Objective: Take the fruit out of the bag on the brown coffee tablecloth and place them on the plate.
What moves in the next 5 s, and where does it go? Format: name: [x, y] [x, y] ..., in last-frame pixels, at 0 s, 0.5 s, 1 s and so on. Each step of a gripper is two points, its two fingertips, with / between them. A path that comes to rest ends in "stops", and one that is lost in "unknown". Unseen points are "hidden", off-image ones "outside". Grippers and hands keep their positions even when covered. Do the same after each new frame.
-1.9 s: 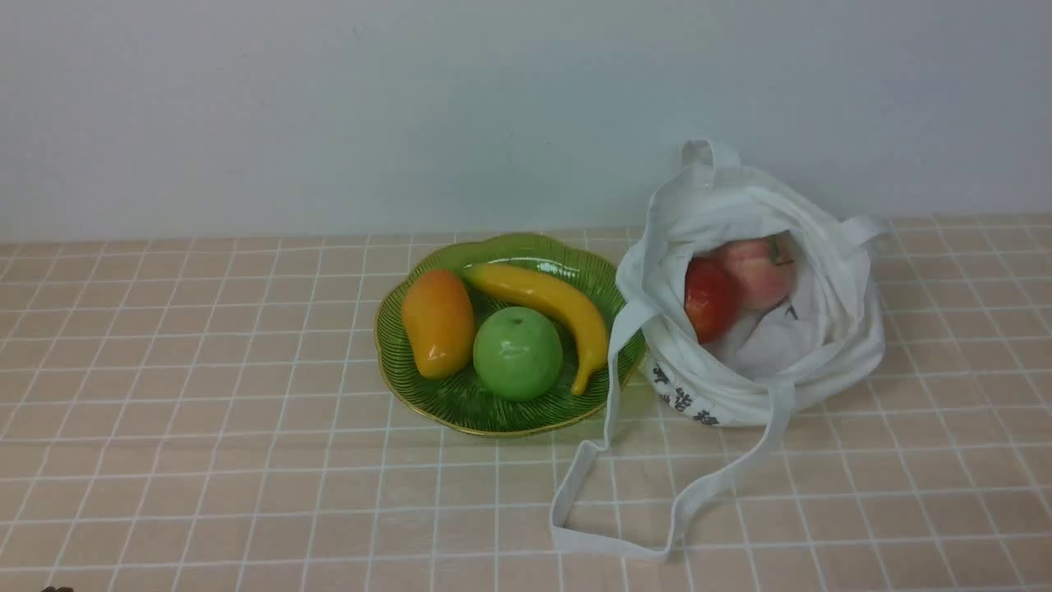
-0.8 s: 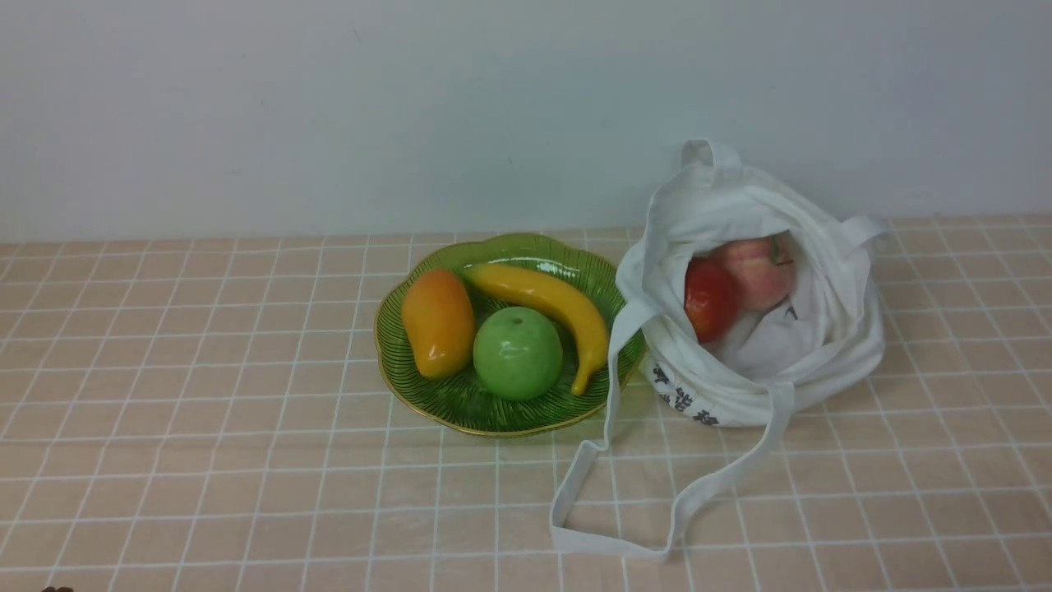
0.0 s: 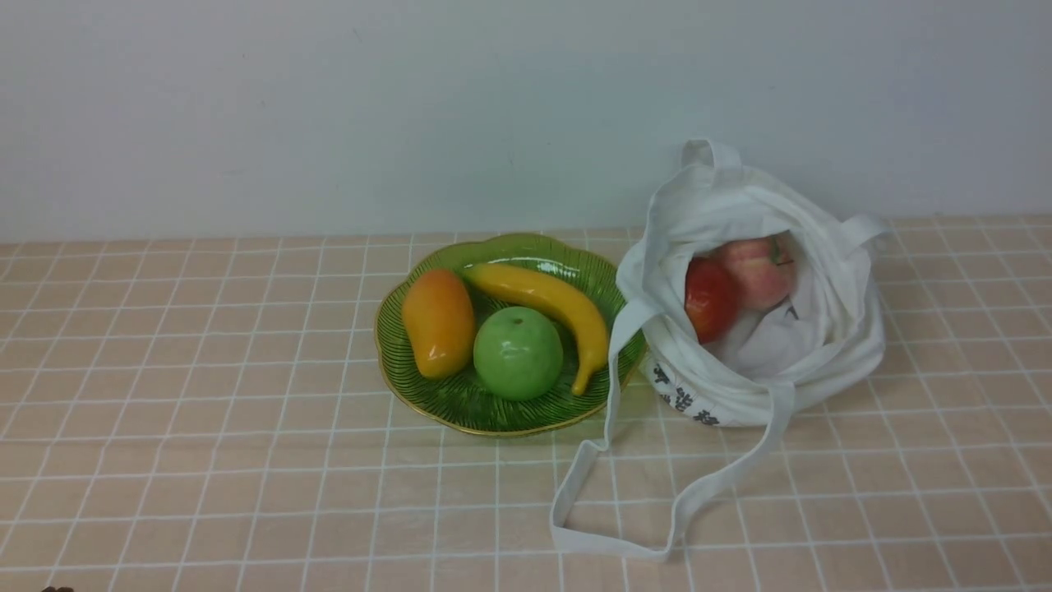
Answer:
red apple: [703, 299] [703, 299] [703, 299] [703, 299] [707, 301] [709, 299] [706, 294] [701, 286] [696, 279] [726, 300] [753, 224]
robot's right gripper: outside outside [927, 532]/[927, 532] [761, 288]/[798, 287] [679, 281]/[747, 293] [682, 280]/[746, 302] [711, 264]/[775, 295] [695, 250]/[748, 294] [686, 253]/[732, 293] [705, 263]/[756, 297] [737, 175]/[795, 202]

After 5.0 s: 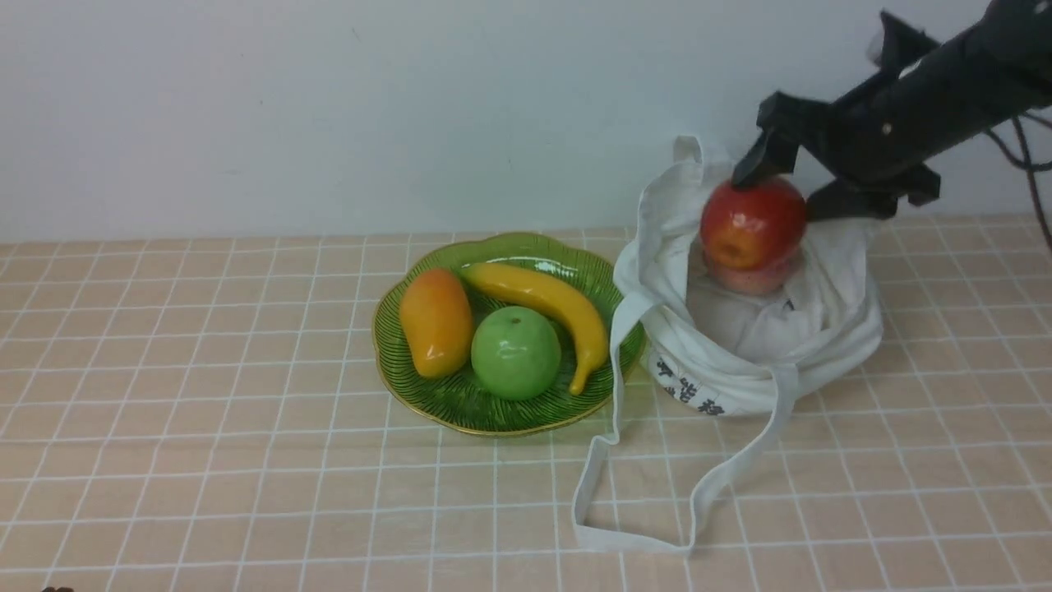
red apple: [753, 224] [534, 265] [503, 289] [499, 297] stops
robot's right gripper: [737, 175]/[795, 202] [517, 228]/[574, 226] [489, 247]/[557, 236] [558, 168]/[607, 148] [836, 26]/[836, 26] outside outside outside outside outside outside

